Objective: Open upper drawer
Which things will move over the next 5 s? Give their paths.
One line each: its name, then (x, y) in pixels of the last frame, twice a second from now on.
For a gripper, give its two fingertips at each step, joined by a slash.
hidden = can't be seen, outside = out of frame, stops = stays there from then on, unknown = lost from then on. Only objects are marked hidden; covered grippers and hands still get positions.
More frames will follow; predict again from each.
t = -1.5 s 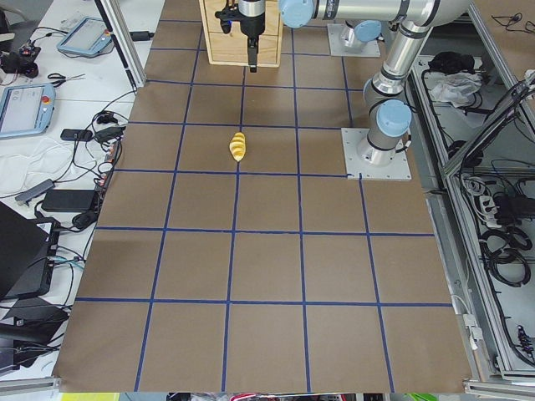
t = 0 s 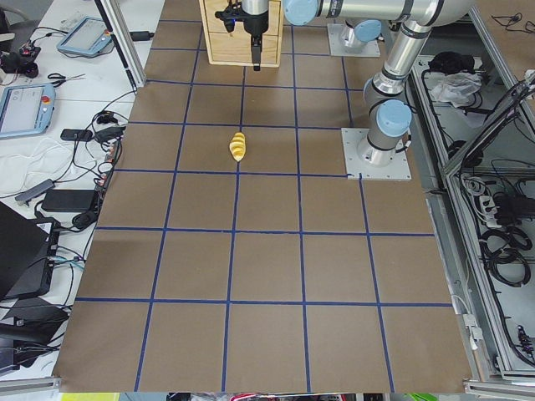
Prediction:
black two-finger gripper: (257, 70)/(256, 67) (253, 68)/(252, 65) (249, 65)/(249, 62) (246, 63)/(246, 60) (240, 51)/(240, 48) (239, 44)/(240, 41) (240, 37)/(241, 34) stops

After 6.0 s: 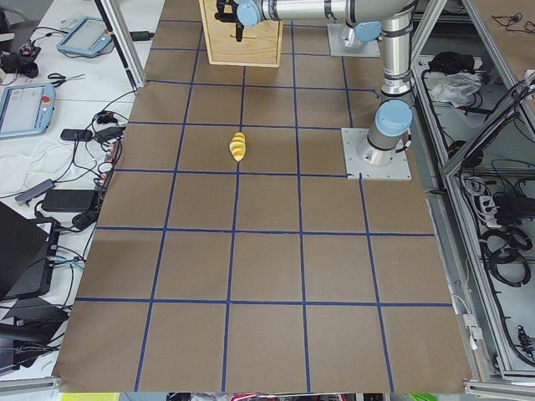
wooden drawer with black handle: (240, 14) (240, 15) (240, 16) (240, 18) (240, 21) (239, 24) (239, 27) (239, 29) (239, 31) stops
black two-finger gripper: (239, 42)/(239, 39) (238, 41)/(238, 38) (237, 43)/(237, 40) (236, 44)/(236, 42) (233, 48)/(233, 45) (231, 52)/(231, 49) (228, 55)/(228, 53) (227, 58)/(227, 55) stops

